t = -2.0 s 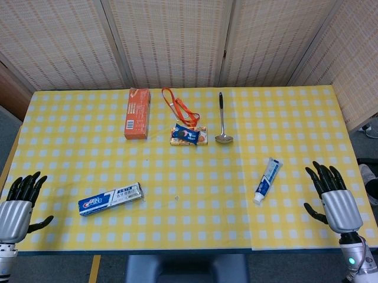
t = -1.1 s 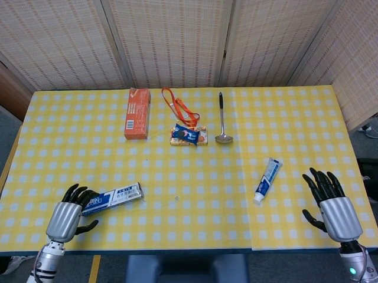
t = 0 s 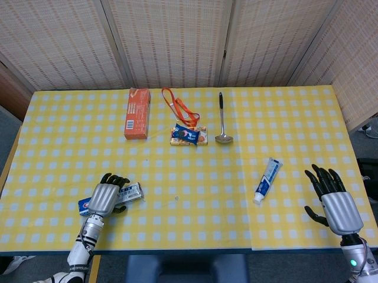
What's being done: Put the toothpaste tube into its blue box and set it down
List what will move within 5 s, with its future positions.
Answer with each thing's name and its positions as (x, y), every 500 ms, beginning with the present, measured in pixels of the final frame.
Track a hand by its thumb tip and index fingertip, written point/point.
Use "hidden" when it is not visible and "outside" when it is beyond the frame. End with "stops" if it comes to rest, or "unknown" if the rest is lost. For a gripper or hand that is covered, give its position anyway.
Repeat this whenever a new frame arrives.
blue toothpaste box: (110, 199) (110, 200) (109, 203) (107, 205) (105, 206) (100, 205) (98, 205) (97, 205) (96, 205) stops
toothpaste tube: (268, 180) (268, 180) (268, 180) (268, 180) (268, 180) (268, 180) (268, 180) (268, 180) (265, 178) (260, 178) (256, 173)
left robot hand: (126, 207)/(130, 181) (128, 205)/(131, 183) (128, 204)/(129, 185) (127, 208)/(127, 187) (125, 209)/(125, 188) (121, 207)/(120, 187) (119, 206)/(118, 186) (118, 206)/(118, 186) (117, 206)/(116, 186) stops
right robot hand: (305, 206)/(305, 170) (305, 205)/(306, 169) (303, 205)/(302, 169) (298, 204)/(293, 169) (282, 195)/(265, 169) (264, 192)/(250, 175) (260, 192)/(251, 179) (260, 192)/(252, 181) (257, 192)/(247, 181) (256, 189)/(247, 177) (256, 180)/(252, 168)

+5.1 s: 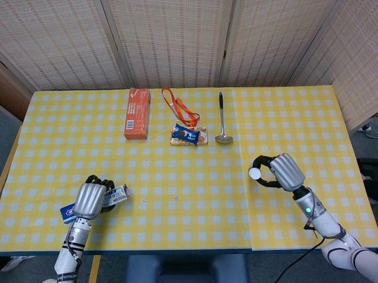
blue toothpaste box: (94, 204) (99, 203) (123, 205) (140, 204) (149, 204) (153, 202) stops
toothpaste tube: (256, 172) (244, 167) (236, 164) (224, 166) (214, 164) (209, 164) (203, 166) (198, 167) (197, 167) (200, 164) (200, 165)
left robot hand: (115, 205)/(114, 185) (119, 204)/(117, 185) (140, 206)/(137, 187) (155, 204)/(151, 184) (163, 205)/(160, 185) (168, 203)/(165, 183) stops
right robot hand: (256, 179)/(253, 166) (251, 170)/(253, 155) (248, 165)/(245, 149) (236, 164)/(232, 149) (225, 163)/(222, 148) (220, 164)/(217, 147) (215, 166)/(211, 148) (209, 167)/(206, 149) (208, 167)/(205, 149) (210, 165)/(208, 146) (209, 165)/(207, 146)

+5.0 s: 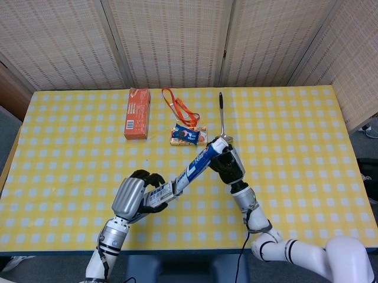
blue toothpaste box: (151, 201) (149, 200) (147, 198) (147, 197) (147, 196) (145, 194) (139, 191) (138, 189) (140, 187) (141, 186) (144, 186)
toothpaste tube: (200, 165) (198, 167) (193, 170) (179, 177) (169, 181) (168, 179) (164, 176) (160, 172) (162, 171) (157, 173) (146, 185)
left robot hand: (168, 204)/(165, 183) (165, 204)/(162, 183) (163, 202)/(160, 181) (164, 200)/(160, 179) (165, 197)/(160, 177) (163, 195)/(158, 175) (158, 192)/(152, 172) (156, 189)/(149, 168) (159, 187)/(152, 167) stops
right robot hand: (209, 165)/(207, 146) (210, 167)/(209, 149) (204, 171)/(204, 153) (193, 177)/(192, 159) (186, 179)/(182, 157) (189, 178)/(181, 145) (194, 183)/(188, 140) (206, 181)/(200, 142) (202, 187)/(193, 148) (193, 193)/(183, 154) (182, 202)/(168, 165)

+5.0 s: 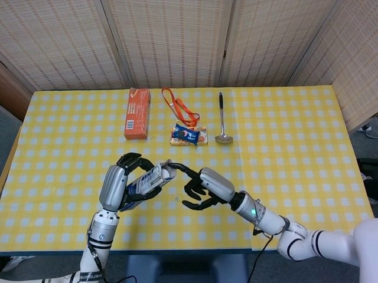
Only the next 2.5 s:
blue toothpaste box: (144, 186) (142, 183) (133, 184) (134, 191) (144, 196) (146, 197)
left robot hand: (161, 187)/(154, 167) (155, 186)/(146, 165) (145, 189)/(141, 170) (144, 201)/(146, 179) (151, 207)/(156, 180) (146, 208)/(152, 171)
right robot hand: (182, 202)/(168, 165) (188, 198)/(175, 160) (225, 183)/(216, 148) (281, 181)/(278, 147) (305, 186)/(306, 153) (312, 189)/(314, 154)

